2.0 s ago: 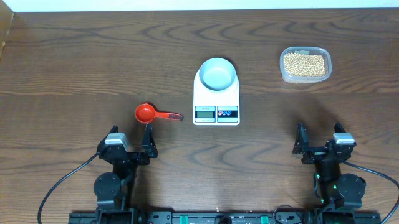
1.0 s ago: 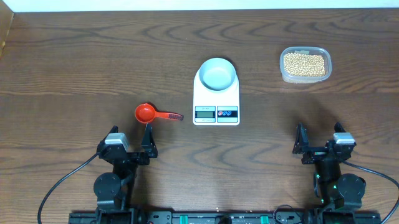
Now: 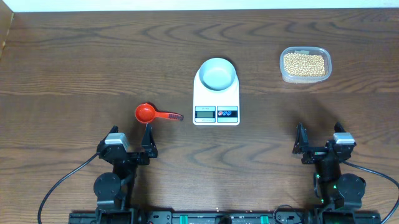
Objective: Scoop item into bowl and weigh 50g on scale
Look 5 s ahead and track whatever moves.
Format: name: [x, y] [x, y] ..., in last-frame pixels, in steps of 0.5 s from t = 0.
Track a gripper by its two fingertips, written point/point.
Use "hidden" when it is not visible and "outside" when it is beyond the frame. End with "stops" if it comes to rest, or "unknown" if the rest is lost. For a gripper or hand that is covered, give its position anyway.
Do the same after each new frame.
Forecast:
robot's left gripper: [118, 126]/[149, 126] [118, 126]/[149, 126] [118, 126]/[149, 125] [119, 127]/[148, 125] [116, 125]/[145, 122] [112, 113]/[141, 107] [109, 115]/[140, 106] [120, 117]/[149, 110] [118, 122]/[139, 104] [129, 129]/[140, 109] [133, 130]/[141, 113]

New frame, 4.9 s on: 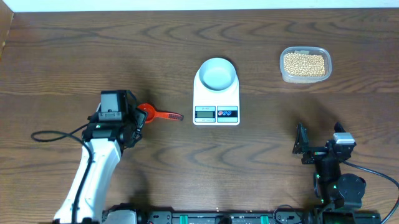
red measuring scoop: [155, 114] [155, 114] [155, 114] [155, 114] [155, 114] [153, 112] [153, 112] [151, 106] [148, 99] [146, 92] [143, 86]
robot's left gripper: [132, 131]/[140, 114] [137, 128]/[143, 115] [139, 126]/[143, 117] [139, 124]/[142, 116] [139, 123]/[142, 116] [140, 122]/[141, 121] [140, 121]/[141, 120] [138, 113]/[138, 113] [131, 104]/[132, 103] [134, 102]/[134, 101] [129, 93]/[130, 92]

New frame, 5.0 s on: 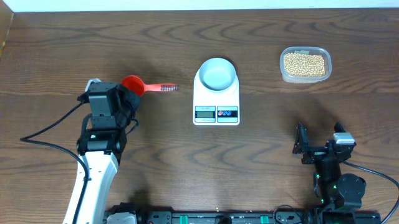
red measuring scoop: [143, 86] [142, 83] [142, 83] [143, 83] [145, 83] [155, 83] [181, 82] [204, 83] [219, 88] [224, 89] [224, 90]
robot's left gripper: [129, 93]/[130, 92] [128, 89]/[128, 88] [128, 90]/[129, 89] [129, 90]/[129, 89] [132, 90]/[132, 89] [144, 88]/[144, 87] [170, 79]/[171, 78] [195, 82]/[195, 82] [208, 86]/[208, 86] [212, 86]/[212, 86] [212, 86]/[212, 86]
robot's right gripper: [300, 124]/[334, 124] [300, 124]/[334, 124] [300, 123]/[334, 122] [298, 118]/[332, 113] [284, 108]/[312, 100] [265, 93]/[280, 75] [252, 96]/[262, 80] [230, 104]/[239, 90] [232, 100]/[237, 92] [230, 100]/[233, 95] [231, 100]/[233, 97]

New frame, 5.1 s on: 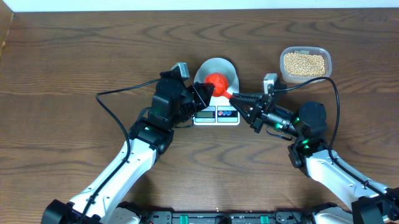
red measuring scoop: [224, 90] [224, 90] [226, 86] [244, 71] [257, 60] [261, 57] [264, 54] [266, 52] stops
robot's left gripper: [212, 86]/[212, 86] [212, 86]/[213, 85] [210, 87]/[214, 85] [207, 89]/[218, 84] [191, 106]/[209, 97] [186, 114]/[203, 104] [194, 104]/[195, 104] [204, 105]/[205, 105] [222, 112]/[223, 112] stops
robot's right gripper: [231, 99]/[232, 97] [232, 98]/[232, 98] [234, 94]/[234, 94] [251, 78]/[251, 78] [262, 69]/[262, 69] [266, 65]/[266, 65] [268, 62]/[268, 62] stops

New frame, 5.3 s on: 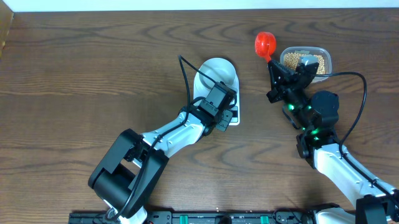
red measuring scoop: [267, 52] [271, 51] [275, 45] [281, 32] [284, 27] stops
robot's right gripper: [270, 63]/[270, 63] [271, 63]/[271, 63] [277, 56]/[277, 56] [284, 38]/[284, 38] stops

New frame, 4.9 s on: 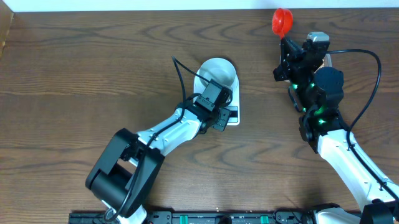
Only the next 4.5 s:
robot's left gripper: [220, 115]/[221, 115] [210, 107]/[213, 108] [169, 90]/[199, 98] [167, 91]/[190, 115] [166, 89]/[188, 113] [161, 91]/[181, 116] stops

